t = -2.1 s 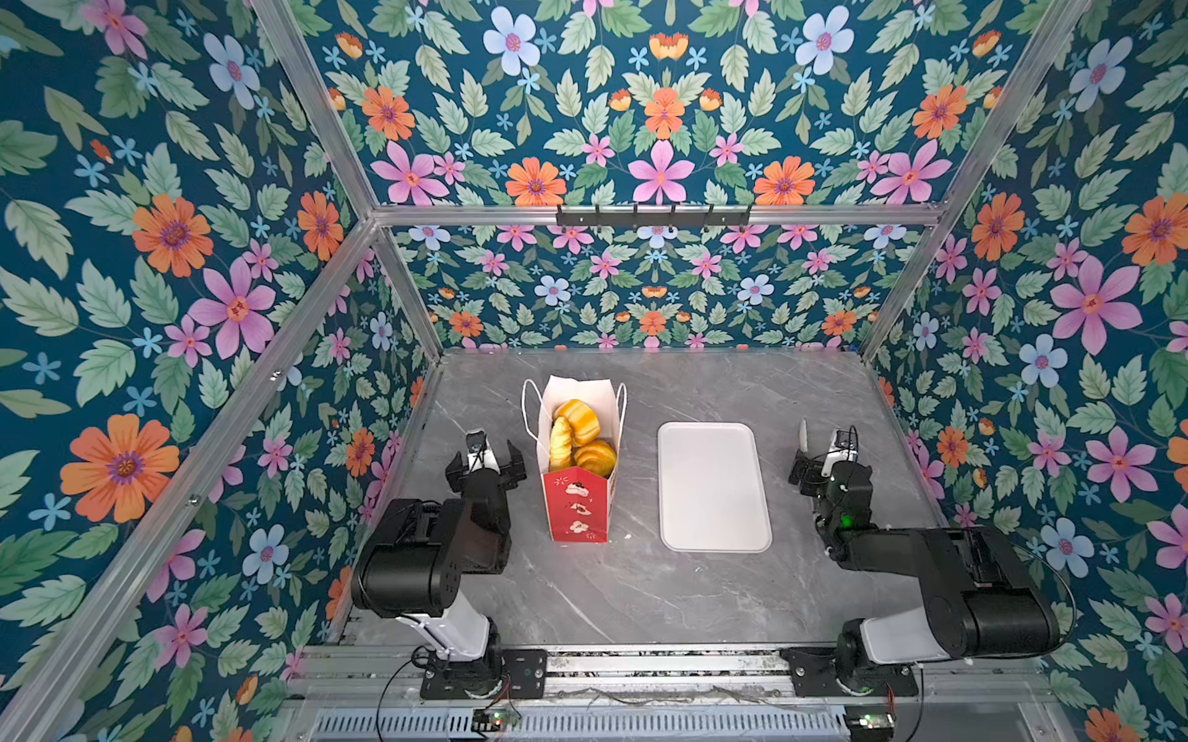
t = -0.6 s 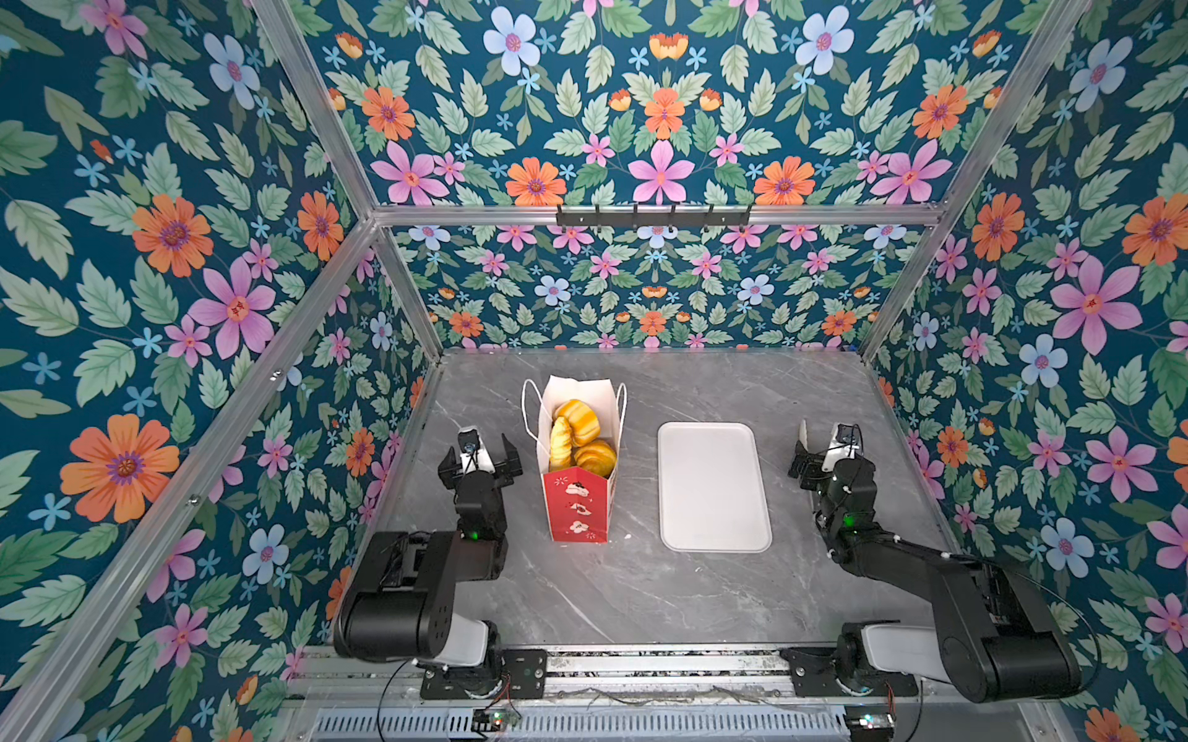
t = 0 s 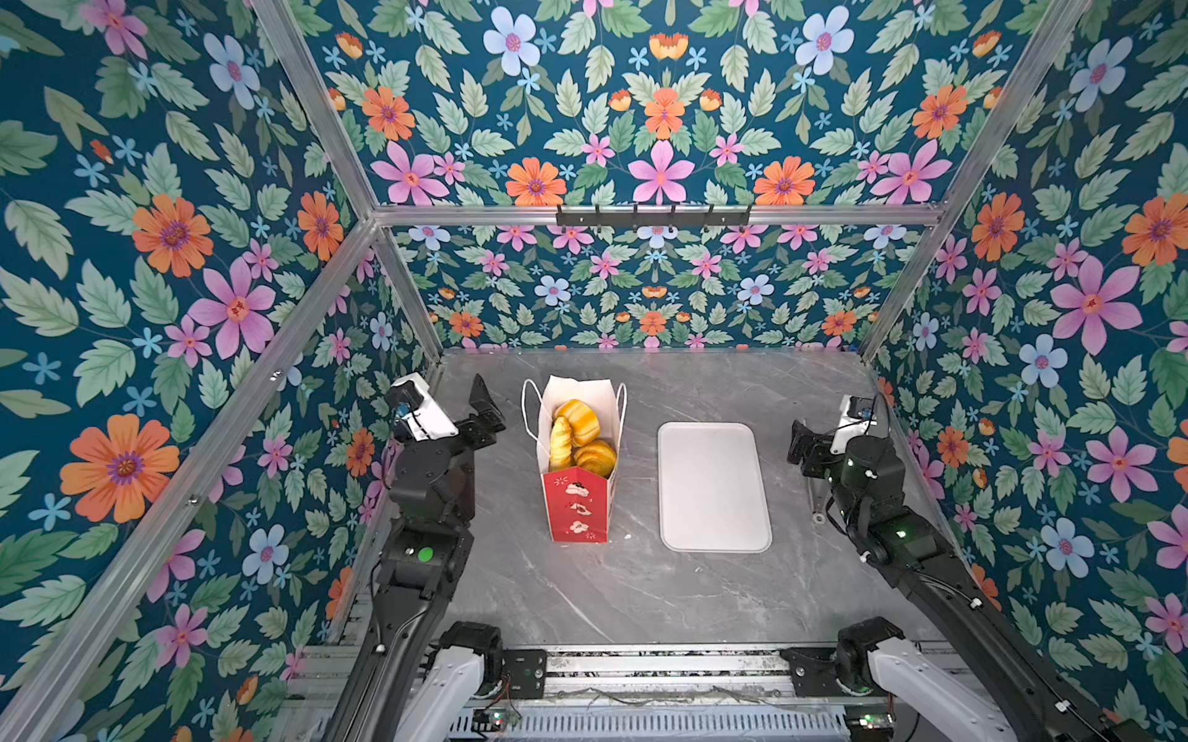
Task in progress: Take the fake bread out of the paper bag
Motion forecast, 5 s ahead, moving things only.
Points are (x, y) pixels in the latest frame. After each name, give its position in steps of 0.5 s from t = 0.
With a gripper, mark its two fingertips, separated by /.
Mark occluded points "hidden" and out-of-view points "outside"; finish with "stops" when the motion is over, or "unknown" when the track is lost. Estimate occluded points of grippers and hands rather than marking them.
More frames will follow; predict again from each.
red and white paper bag: (579, 464) (579, 464) (579, 464) (579, 464) (578, 462) (569, 444) (559, 418) (586, 417) (611, 425) (588, 430) (569, 436)
long ridged bread: (594, 458) (594, 458) (594, 458) (594, 458) (593, 457) (583, 444) (573, 421) (601, 427) (630, 446) (615, 458) (594, 464)
round golden bun: (577, 421) (577, 421) (577, 421) (577, 421) (577, 420) (571, 411) (566, 394) (581, 390) hidden hidden hidden
yellow croissant: (561, 443) (561, 443) (561, 443) (561, 443) (560, 442) (557, 427) (562, 405) (595, 414) (629, 434) hidden hidden
left gripper: (423, 386)/(477, 375) (546, 456)/(559, 429) (546, 438)/(559, 419) (541, 430)/(555, 423) (544, 426)/(553, 423) (551, 403)/(557, 401) (561, 373)/(567, 371) (593, 380)/(599, 378) (637, 405)/(643, 403) (632, 420)/(638, 418) (611, 430)/(616, 428)
right gripper: (794, 423)/(839, 427) (778, 454)/(817, 456) (780, 466)/(819, 467) (777, 466)/(816, 467) (775, 466)/(814, 468) (775, 467)/(814, 469) (778, 468)/(817, 470) (776, 470)/(815, 472) (772, 472)/(811, 474) (778, 476)/(817, 478) (790, 479)/(826, 482)

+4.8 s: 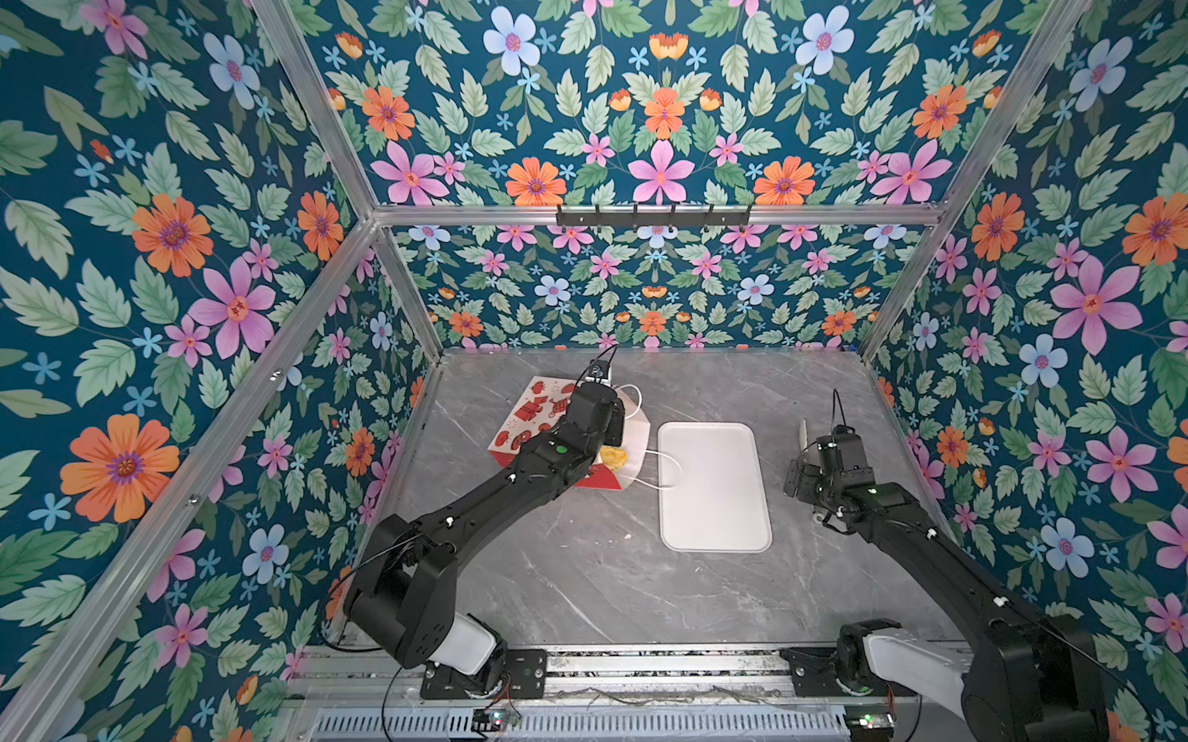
long ridged bread: (598, 460) (588, 471) (587, 477) stops
white-tipped metal tongs: (809, 469) (809, 469) (809, 466) (755, 473) (696, 516) (670, 516) (666, 510) (666, 512) (665, 514) (671, 507) (656, 503)
left gripper: (614, 423)/(620, 421) (605, 440)/(611, 438) (605, 447)/(611, 445) stops
right gripper: (787, 477)/(824, 480) (794, 482)/(828, 484) (802, 480)/(820, 482) (753, 489)/(770, 485) (705, 533)/(718, 522) (681, 533)/(692, 522) (676, 529)/(689, 518) (676, 529)/(689, 518) (676, 527)/(685, 514) (680, 522)/(690, 509) (668, 518)/(677, 503)

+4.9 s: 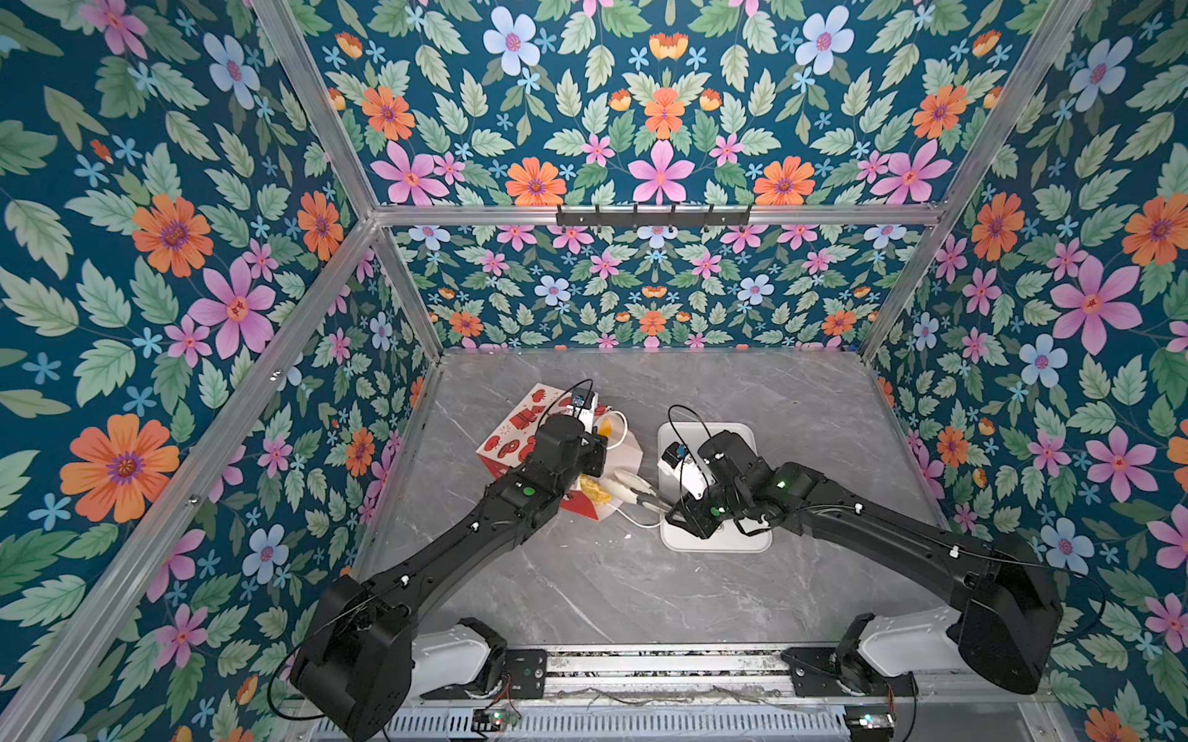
long ridged bread: (579, 480) (579, 480) (582, 482) (592, 480) (607, 477) (621, 474) (661, 459) (716, 446) (748, 448) (744, 453) (733, 460)
white-tipped metal tongs: (657, 503) (651, 503) (647, 505) (654, 506) (666, 505) (677, 505) (713, 497) (756, 492) (772, 496) (764, 503) (757, 510)
right gripper: (668, 518)/(678, 503) (665, 518)/(674, 503) (665, 523)/(672, 510) (675, 526)/(683, 513) (690, 528)/(699, 515) (706, 530)/(715, 517) (736, 526)/(746, 514) (765, 521)/(780, 510) (770, 519)/(788, 511) (760, 526)/(779, 518) (754, 532)/(772, 525)

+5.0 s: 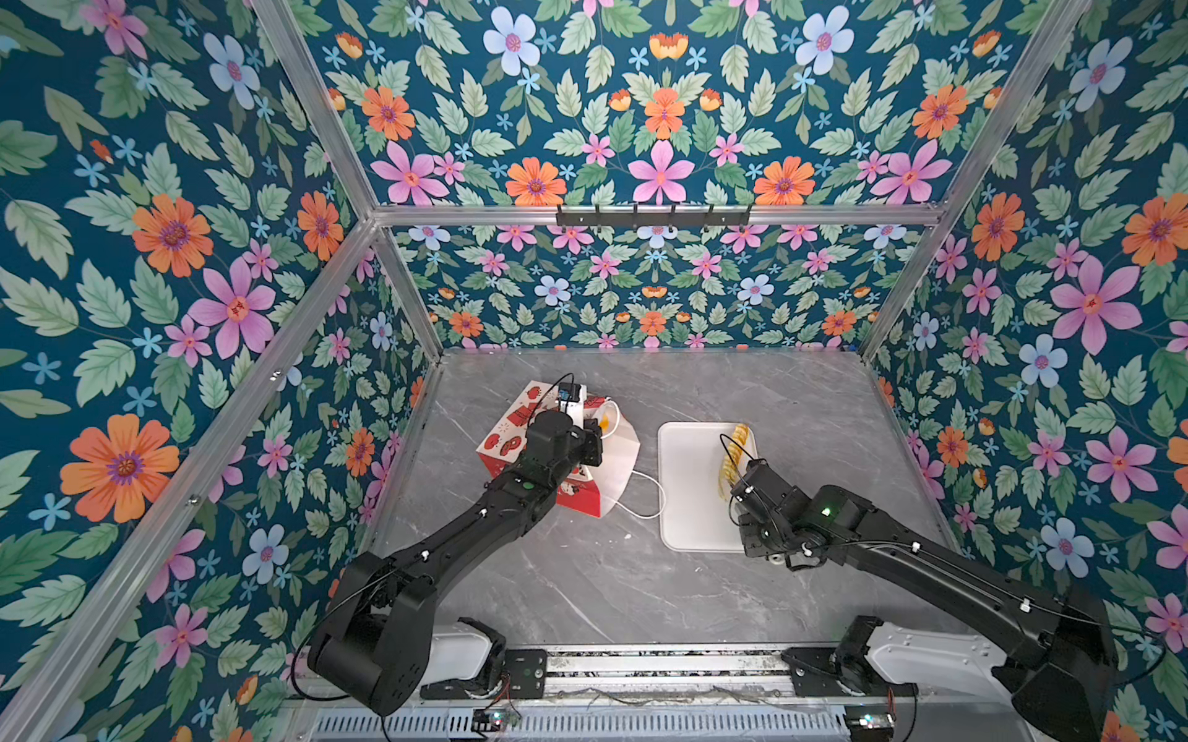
long ridged bread: (733, 460) (720, 457) (718, 456) (710, 456) (707, 456) (723, 465) stops
white-tipped metal tongs: (757, 510) (747, 506) (742, 506) (731, 493) (724, 488) (742, 498) (707, 498) (664, 488) (657, 480) stops
right gripper: (754, 532)/(772, 525) (747, 530)/(766, 521) (741, 531)/(759, 521) (728, 517)/(749, 506) (723, 511)/(745, 500) (738, 520)/(760, 510) (707, 519)/(726, 506) (666, 508)/(683, 493) (656, 498)/(672, 483) (646, 487)/(662, 473) (650, 489)/(665, 475)

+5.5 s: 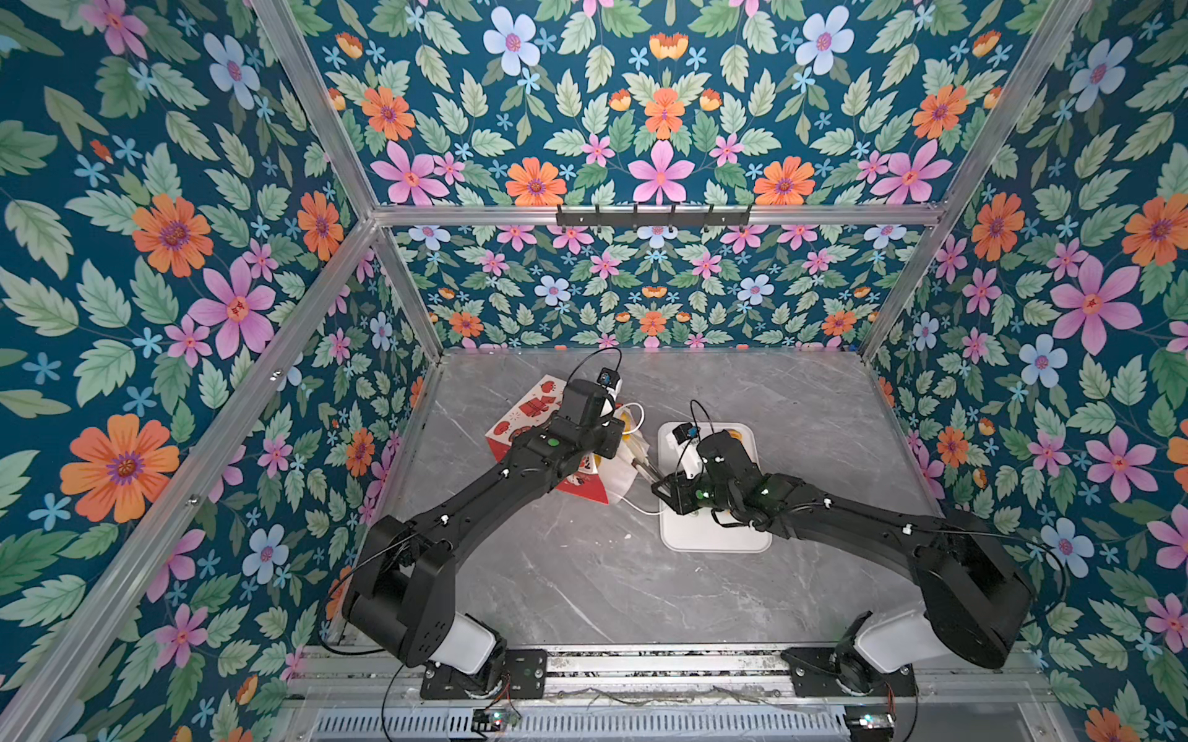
round golden bun: (616, 427) (621, 437) (614, 438) (624, 439) (639, 441) (666, 443) (673, 443) (676, 443) (682, 446) stops
white-tipped metal tongs: (657, 477) (665, 487) (653, 483) (665, 486) (682, 489) (708, 493) (714, 490) (715, 486) (724, 485) (728, 483) (706, 480)
right gripper: (655, 492)/(670, 479) (664, 503)/(679, 489) (653, 496)/(666, 482) (666, 502)/(679, 489) (685, 511)/(699, 499) (711, 520)/(726, 509) (714, 511)/(728, 499) (713, 499)/(726, 488) (721, 499)/(736, 487) (726, 499)/(743, 486) (708, 500)/(724, 487)

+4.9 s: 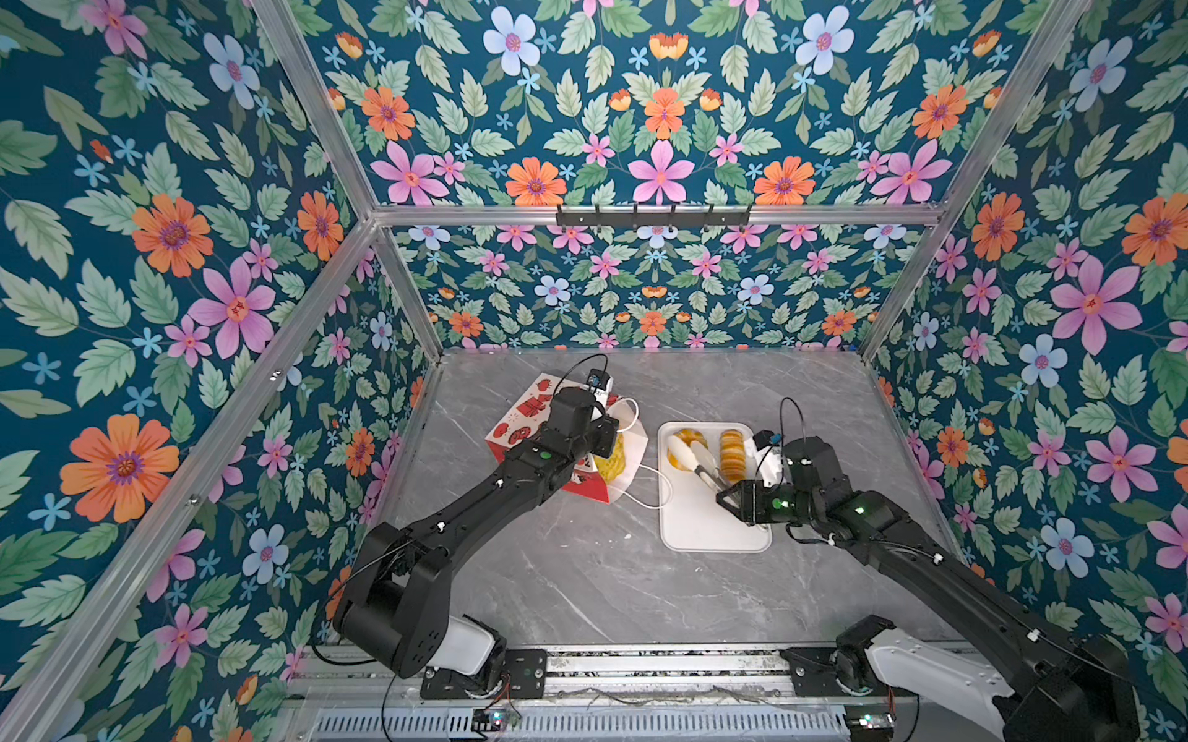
yellow croissant: (609, 456) (608, 457) (605, 459) (603, 460) (631, 467) (668, 476) (709, 496) (716, 505) (708, 508) (698, 510) (689, 518)
white-tipped metal tongs: (716, 479) (671, 482) (657, 478) (648, 478) (676, 490) (715, 503) (753, 515) (755, 512) (738, 514) (718, 519) (711, 529)
right gripper: (718, 501)/(735, 488) (674, 498)/(689, 485) (659, 493)/(672, 479) (650, 494)/(663, 480) (679, 505)/(691, 492) (718, 518)/(730, 505) (751, 527)/(764, 514) (752, 526)/(767, 513) (737, 528)/(752, 515) (720, 532)/(735, 519) (711, 544)/(728, 531)

